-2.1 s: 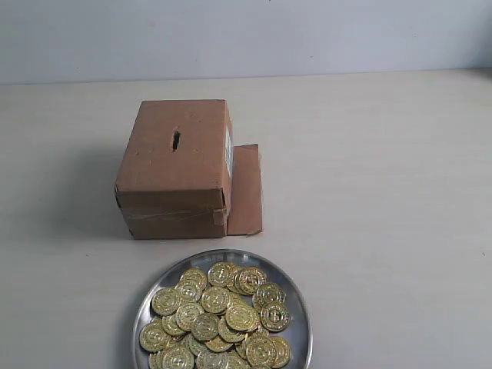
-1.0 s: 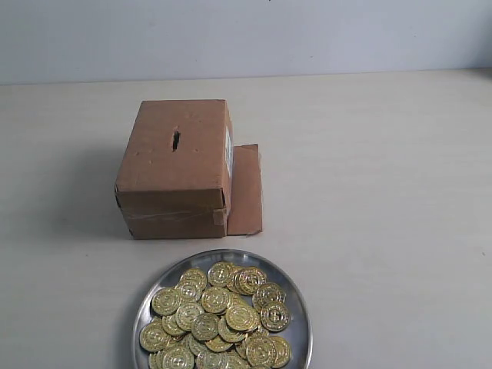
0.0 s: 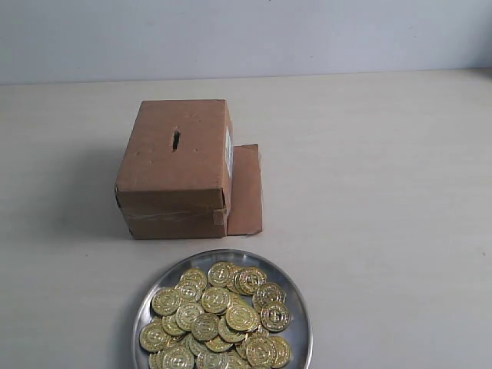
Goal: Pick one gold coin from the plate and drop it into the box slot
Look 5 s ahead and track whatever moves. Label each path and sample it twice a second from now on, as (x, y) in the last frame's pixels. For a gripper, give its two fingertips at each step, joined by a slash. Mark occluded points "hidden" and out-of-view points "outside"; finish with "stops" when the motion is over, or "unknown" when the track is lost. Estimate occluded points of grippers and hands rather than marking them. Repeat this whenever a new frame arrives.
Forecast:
robot's right gripper: outside outside outside outside (438, 238)/(438, 238) (353, 196)/(354, 196) (285, 266)/(285, 265) (242, 327)/(242, 327) (224, 335)/(232, 285) (208, 326)/(241, 294) (221, 322)/(253, 297)

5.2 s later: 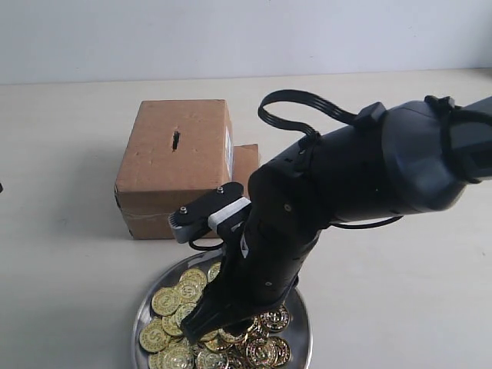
robot's left gripper: outside outside outside outside outside outside outside outside (2, 186)/(17, 185) (70, 223)/(92, 216) (119, 231)/(133, 222)
robot's right gripper: (223, 325)/(254, 299) (223, 330)/(255, 304) (227, 327)/(251, 307) (228, 325)/(253, 303) (226, 324)/(258, 298) (218, 330)/(252, 307) (219, 332)/(246, 312) (215, 322)/(242, 303) (215, 309)/(234, 279) (219, 308)/(228, 271) (210, 285)/(218, 246)

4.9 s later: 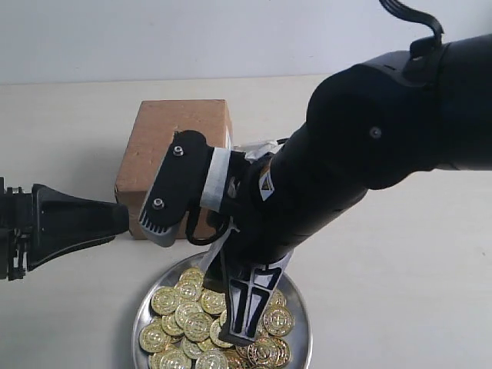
robot's left gripper: (113, 227)/(129, 219) (136, 257)/(148, 246) (141, 253)/(151, 242) (158, 263)/(169, 254) (163, 252)/(176, 243) (166, 250)/(180, 240) (188, 252)/(205, 246) (188, 248)/(204, 242) (199, 250)/(214, 244) (204, 245)/(217, 239) (211, 239)/(212, 239)
robot's right gripper: (212, 287)/(221, 249) (206, 281)/(214, 241) (202, 275)/(211, 236) (202, 275)/(210, 236) (202, 275)/(210, 236) (202, 275)/(210, 236) (203, 275)/(211, 235) (199, 270)/(208, 230) (200, 270)/(208, 230) (197, 266)/(206, 227) (196, 261)/(205, 222)

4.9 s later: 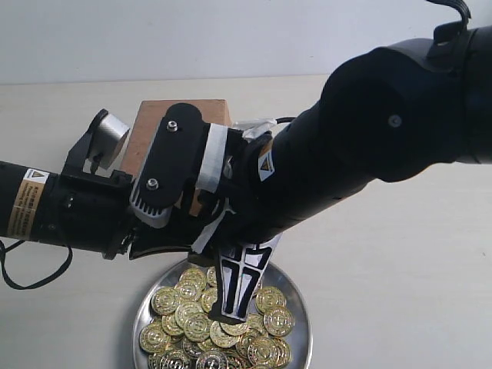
gold coin: hidden hidden (200, 249) hidden (134, 106) (145, 112) (154, 116) (153, 113) (155, 116) (166, 111) (174, 135)
robot's left gripper: (210, 240)/(212, 239) (210, 244)/(211, 243) (199, 239)/(199, 239) (162, 135)/(163, 135) (129, 97)/(130, 97) (140, 100)/(141, 100) (154, 99)/(155, 99) (139, 100)/(141, 100) (154, 113)/(155, 113) (165, 107)/(166, 106) (169, 131)/(171, 131)
robot's right gripper: (196, 262)/(205, 223) (194, 274)/(212, 209) (215, 288)/(231, 229) (234, 271)/(234, 270) (235, 272)/(235, 272) (235, 271)/(235, 271) (235, 271)/(235, 271) (234, 271)/(235, 271) (231, 267)/(231, 267) stops

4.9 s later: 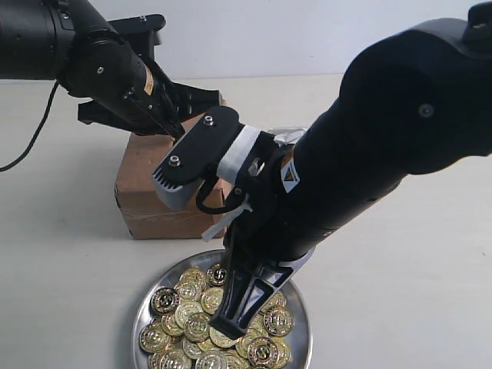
robot's left gripper: (170, 131)/(172, 131) (168, 130)/(169, 130) (167, 130)/(169, 129) (173, 134)/(174, 133) (172, 138)/(173, 138) (157, 138)/(192, 134) (161, 127)/(186, 126) outside outside outside outside
robot's right gripper: (231, 267)/(231, 267) (231, 267)/(231, 267) (231, 267)/(231, 267) (231, 266)/(231, 266) (231, 266)/(231, 266) (231, 266)/(231, 266) (231, 266)/(231, 266) (231, 266)/(231, 266) (231, 266)/(231, 266) (227, 216)/(228, 216) outside

